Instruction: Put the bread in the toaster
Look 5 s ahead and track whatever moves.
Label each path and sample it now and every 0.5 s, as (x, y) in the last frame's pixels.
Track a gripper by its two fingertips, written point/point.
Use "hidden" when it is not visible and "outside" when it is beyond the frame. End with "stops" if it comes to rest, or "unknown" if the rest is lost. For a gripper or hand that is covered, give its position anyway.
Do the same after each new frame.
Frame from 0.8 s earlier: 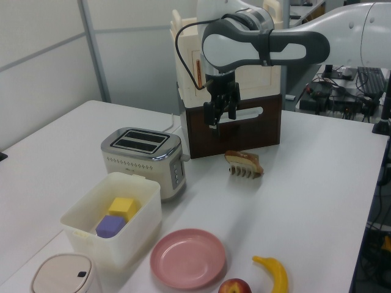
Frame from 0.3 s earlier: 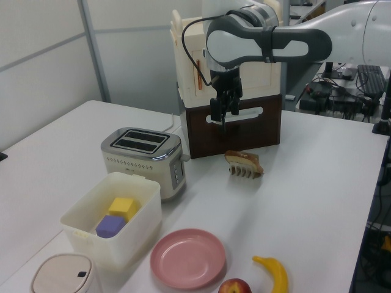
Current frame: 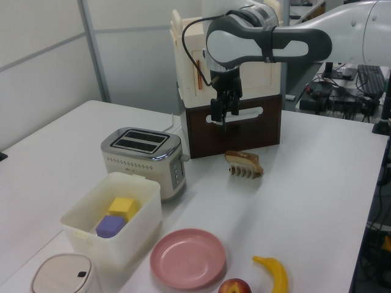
slice of bread: (244, 164) (244, 164) (244, 164) (244, 164) (244, 164) (244, 164) (244, 164) (243, 164) (240, 154) (232, 140) (217, 127)
gripper: (235, 115)/(222, 130) (235, 116)/(222, 131) (239, 118)/(227, 134) (242, 129)/(231, 146) (245, 136)/(234, 152) (243, 142)/(233, 159) (245, 153)/(238, 165) (243, 156)/(241, 161) (242, 147)/(240, 151) (238, 127)/(237, 130) (220, 118)/(217, 121)

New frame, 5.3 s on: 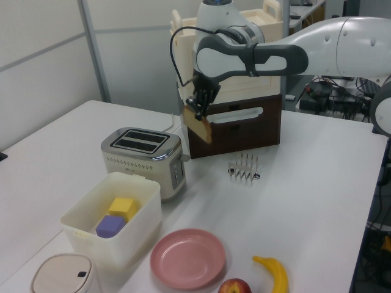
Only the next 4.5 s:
slice of bread: (197, 124) (172, 118) (149, 116) (146, 119) (150, 120) (152, 120) (149, 127) (143, 134) (140, 139) (140, 139)
gripper: (201, 116)/(198, 118) (176, 112)/(172, 113) (155, 108)/(151, 109) (153, 115)/(149, 116) (160, 113)/(156, 114) (165, 113)/(161, 114) (164, 122)/(158, 124) (172, 119)/(154, 125) (185, 115)/(166, 122) (214, 118)/(198, 130)

